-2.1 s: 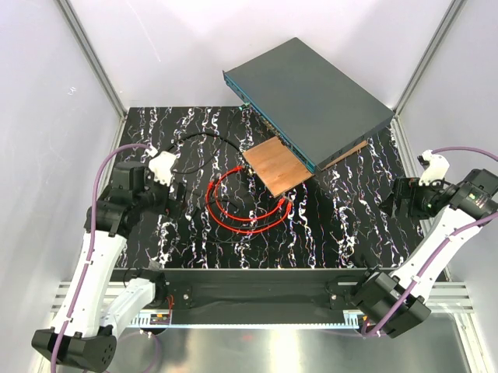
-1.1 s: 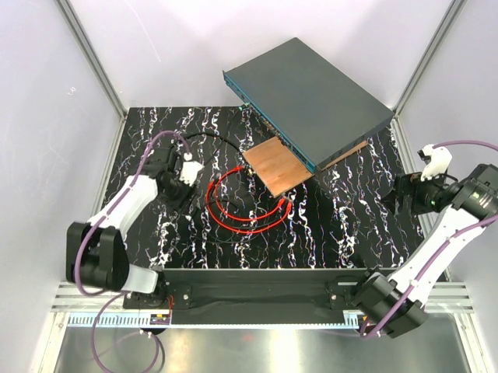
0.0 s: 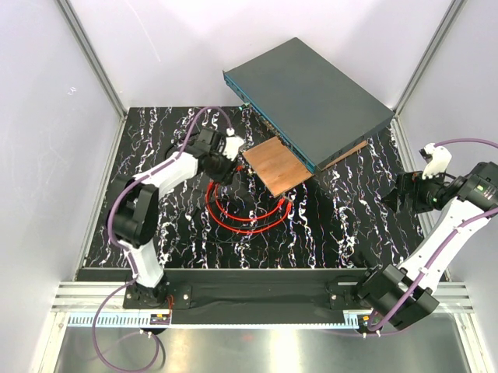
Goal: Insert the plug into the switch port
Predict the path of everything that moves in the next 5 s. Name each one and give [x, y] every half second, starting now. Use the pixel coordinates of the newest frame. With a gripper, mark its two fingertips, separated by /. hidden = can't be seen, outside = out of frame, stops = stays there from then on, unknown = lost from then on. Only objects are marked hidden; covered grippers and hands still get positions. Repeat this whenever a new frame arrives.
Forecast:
black network cable: [243, 214] [243, 214] [243, 214] [243, 214] [236, 210] [219, 195] [199, 173] [204, 186] [221, 202] [227, 206] [230, 208]
black network cable: [246, 211] [246, 211] [246, 211] [246, 211] [246, 211] [243, 205] [238, 193] [232, 209] [235, 220] [238, 222] [239, 223]
red network cable: [247, 211] [247, 211] [247, 211] [247, 211] [247, 211] [243, 207] [238, 199] [233, 215] [235, 224] [239, 226] [239, 227]
red network cable: [244, 197] [244, 197] [244, 197] [244, 197] [244, 198] [241, 195] [235, 188] [231, 207] [234, 218] [237, 220] [238, 221]
robot's left gripper: [222, 176]/[231, 183] [215, 174]/[220, 178] [188, 198]/[195, 203] [188, 211]/[194, 216] [190, 212]/[190, 212] [175, 151]/[176, 151] [166, 121]/[166, 121] [171, 130]/[171, 130] [218, 166]/[218, 167] [230, 172]/[230, 173] [235, 177]/[235, 177]
robot's right gripper: [384, 199]/[409, 195] [384, 200]/[408, 196] [384, 201]/[409, 196] [385, 200]/[409, 195] [386, 198]/[410, 194] [390, 190]/[416, 183] [396, 174]/[425, 163] [386, 153]/[415, 136] [328, 145]/[334, 136] [261, 152]/[267, 140] [241, 177]/[244, 162]

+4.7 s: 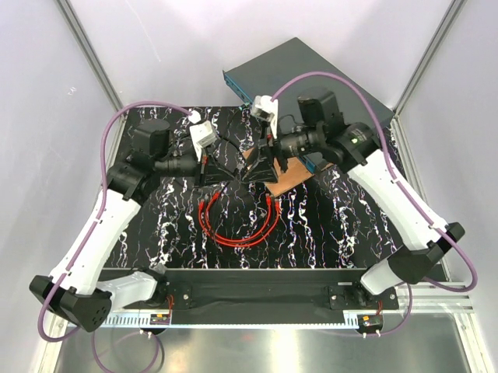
black network cable: [230, 207] [231, 208] [232, 207] [229, 199] [226, 200] [225, 202] [229, 204] [237, 205] [245, 205] [248, 204] [251, 204]
robot's left gripper: [234, 176]/[234, 176] [237, 179]/[237, 179] [238, 180]/[238, 182] [218, 161]/[228, 180] [229, 153]/[237, 166] [235, 158]/[236, 158] [240, 165]/[240, 166] [258, 165]/[258, 165] [269, 161]/[269, 161] [278, 163]/[278, 163] [280, 163]/[280, 164]
robot's right gripper: [244, 178]/[246, 162] [237, 180]/[240, 166] [237, 173]/[237, 173] [245, 151]/[245, 151] [238, 151]/[238, 151] [236, 149]/[236, 149] [274, 126]/[285, 132] [340, 144]/[355, 156] [353, 144]/[361, 161] [355, 131]/[360, 147] [348, 133]/[353, 149]

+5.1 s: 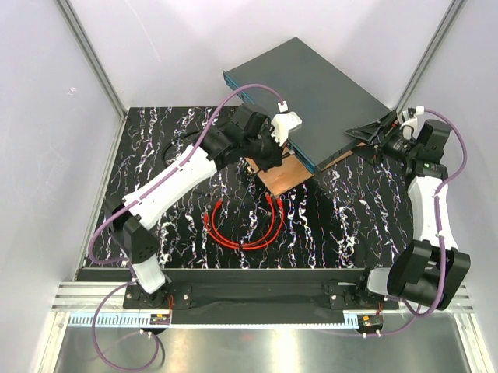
robot's left gripper: [281, 163]/[281, 163] [281, 159]/[281, 160] [281, 160]/[282, 161] [285, 160]/[285, 160] [286, 160]/[286, 160] [287, 159]/[287, 160] [267, 156]/[276, 168] [205, 179]/[217, 193] [216, 211]/[220, 223] [203, 211]/[211, 215] [206, 212]/[215, 213]
robot's right gripper: [347, 132]/[352, 147] [344, 133]/[348, 144] [344, 134]/[347, 144] [343, 134]/[347, 144] [342, 134]/[347, 144] [342, 133]/[347, 144] [341, 135]/[347, 146] [341, 143]/[352, 155] [341, 159]/[356, 165] [344, 165]/[362, 165] [344, 166]/[363, 166]

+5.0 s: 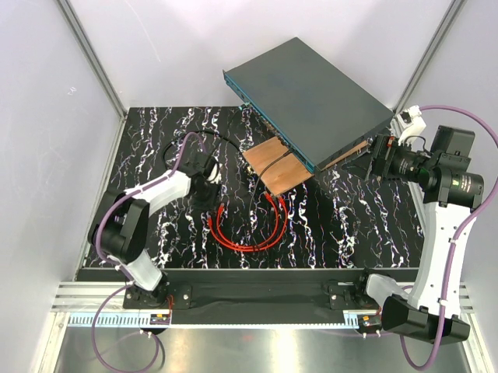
black network cable: [247, 225] [242, 224] [221, 181] [198, 197] [172, 224] [200, 214] [256, 219] [279, 213] stops
red network cable: [247, 228] [245, 228] [250, 209] stops
red network cable: [247, 223] [246, 221] [241, 205] stops
robot's left gripper: [206, 212]/[215, 214] [211, 211]/[211, 211] [200, 134]/[200, 134] [205, 152]/[206, 152] [202, 185]/[202, 186] [234, 169]/[234, 170] [249, 150]/[249, 150] [255, 143]/[256, 144] [247, 140]/[253, 146] [250, 136]/[255, 142] [255, 133]/[259, 137]
robot's right gripper: [344, 166]/[363, 166] [344, 165]/[363, 166] [345, 158]/[363, 157] [345, 150]/[361, 147] [339, 151]/[352, 145] [301, 156]/[306, 146] [257, 180]/[262, 168] [242, 175]/[245, 168] [242, 166]/[242, 166] stops

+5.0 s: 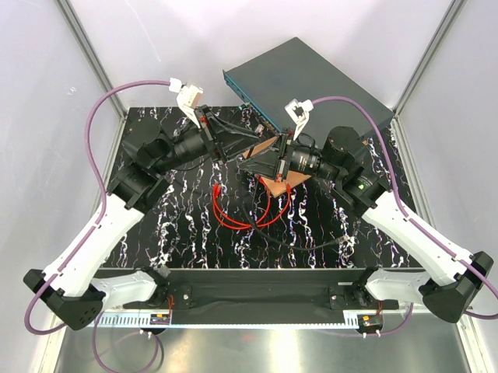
black network cable: [278, 210] [277, 210] [255, 214] [246, 218] stops
robot's left gripper: [256, 134]/[259, 138] [258, 137]/[259, 139] [249, 166]/[250, 168] [251, 175]/[252, 178] [252, 177]/[254, 179] [254, 176]/[255, 179] [255, 178]/[256, 181] [254, 178]/[255, 180] [248, 179]/[251, 183] [246, 177]/[250, 185] [252, 176]/[255, 182]
robot's right gripper: [241, 163]/[241, 163] [241, 162]/[241, 161] [267, 164]/[278, 155] [265, 170]/[273, 168] [259, 171]/[263, 171] stops

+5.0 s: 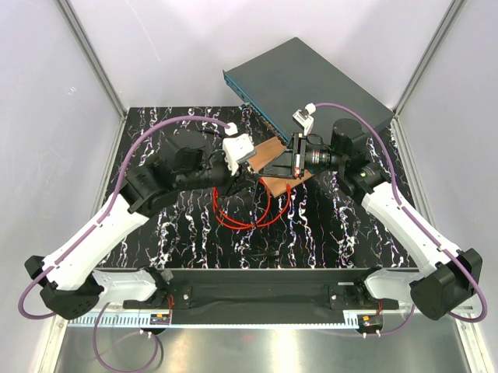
black network cable: [248, 218] [248, 218] [253, 224] [266, 213] [266, 209] [269, 208] [272, 205] [275, 203] [276, 202] [278, 201] [281, 200]
robot's left gripper: [252, 176]/[255, 182] [253, 180]/[254, 183] [261, 182]/[263, 184] [284, 170]/[286, 172] [280, 169]/[282, 170] [281, 168]/[283, 170] [285, 162]/[286, 163] [285, 160]/[286, 162] [285, 160]/[287, 162] stops
robot's right gripper: [260, 172]/[260, 172] [259, 171]/[261, 173] [289, 145]/[305, 146] [328, 161]/[347, 174] [328, 150]/[339, 162] [328, 140]/[334, 153] stops

